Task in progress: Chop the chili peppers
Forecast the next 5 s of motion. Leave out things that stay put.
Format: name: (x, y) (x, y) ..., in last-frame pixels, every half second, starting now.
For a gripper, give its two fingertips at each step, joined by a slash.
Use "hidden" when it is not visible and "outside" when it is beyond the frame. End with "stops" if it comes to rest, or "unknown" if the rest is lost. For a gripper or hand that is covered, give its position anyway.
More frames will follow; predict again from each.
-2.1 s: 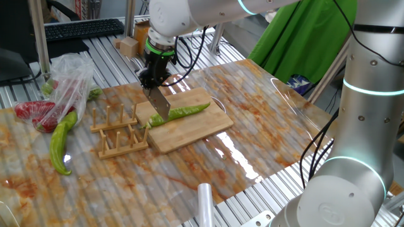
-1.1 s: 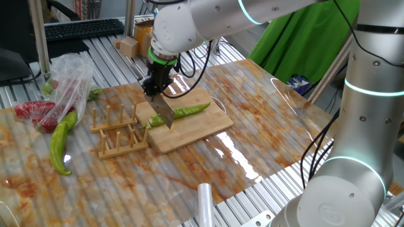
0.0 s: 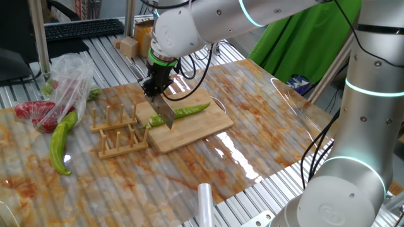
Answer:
metal cleaver knife: (157, 104) (155, 107) (154, 112) stops
gripper: (150, 100)/(151, 100) (148, 104)/(148, 104) (146, 109)/(146, 109) (146, 109)/(146, 109) (146, 108)/(146, 108) (147, 108)/(147, 108) (145, 109)/(145, 109) (145, 107)/(145, 107) (146, 106)/(146, 106) (146, 106)/(146, 106) (147, 110)/(147, 110)

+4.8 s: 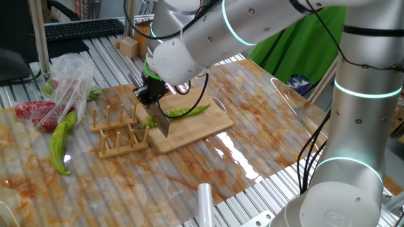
metal cleaver knife: (154, 112) (155, 117) (156, 117) (156, 117) (155, 116) (156, 112) (158, 109) (159, 108) stops

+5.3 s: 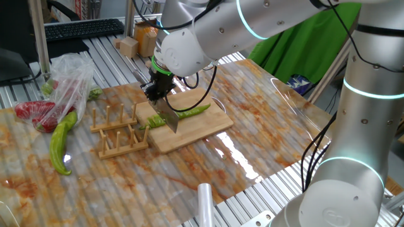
metal cleaver knife: (162, 108) (158, 116) stops

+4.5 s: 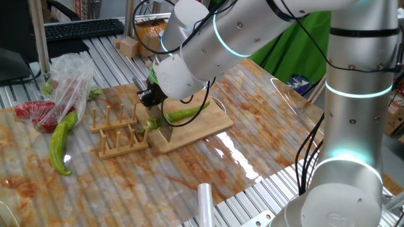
metal cleaver knife: (158, 117) (158, 117) (158, 117) (158, 117) (158, 114) (158, 110) (160, 108) (163, 106) (164, 107) (164, 110) (165, 112)
gripper: (148, 108)/(148, 108) (149, 108)/(149, 107) (149, 109)/(149, 109) (149, 108)/(149, 108) (147, 106)/(147, 106) (148, 103)/(148, 103) (149, 100)/(150, 100) (151, 98)/(151, 98) (153, 100)/(154, 99) (154, 100)/(154, 100) (153, 105)/(154, 104)

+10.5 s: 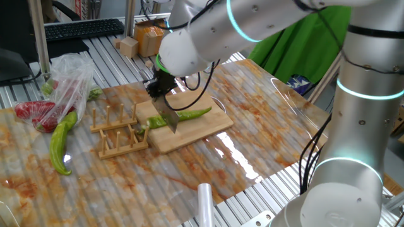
metal cleaver knife: (163, 107) (164, 111) (165, 113) (162, 117) (161, 117) (161, 117) (162, 118) (160, 117) stops
gripper: (153, 99)/(154, 99) (155, 102)/(156, 102) (156, 104)/(156, 104) (152, 110)/(152, 109) (154, 109)/(154, 109) (152, 109)/(152, 109) stops

